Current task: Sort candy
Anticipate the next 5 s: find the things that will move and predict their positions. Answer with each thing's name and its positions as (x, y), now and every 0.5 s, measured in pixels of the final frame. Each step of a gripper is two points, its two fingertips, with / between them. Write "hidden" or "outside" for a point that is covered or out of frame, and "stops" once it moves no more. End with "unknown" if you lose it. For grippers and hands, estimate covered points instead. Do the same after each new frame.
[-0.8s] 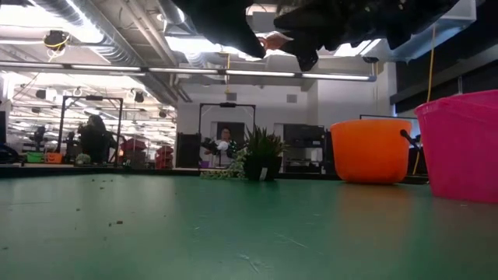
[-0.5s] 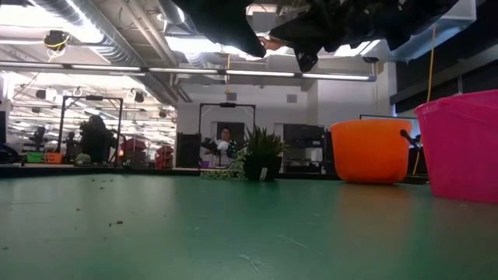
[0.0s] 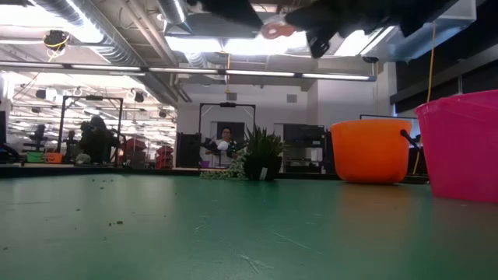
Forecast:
pink wrapped candy: (278, 30) (408, 40) hidden hidden hidden hidden hidden hidden hidden hidden hidden
robot's left gripper: (256, 23)/(262, 25) outside outside outside outside outside (129, 15)/(129, 15) (127, 25)/(127, 25) (130, 43)/(130, 43) (129, 44)/(129, 44) (131, 48)/(131, 48)
robot's right gripper: (283, 20)/(283, 20) (399, 24)/(399, 25) (490, 82)/(482, 89) (378, 30)/(369, 39) outside (370, 39)/(370, 39) (382, 43)/(382, 43) (384, 64)/(384, 64) (379, 83)/(379, 83) (378, 90)/(378, 90) (378, 91)/(378, 91)

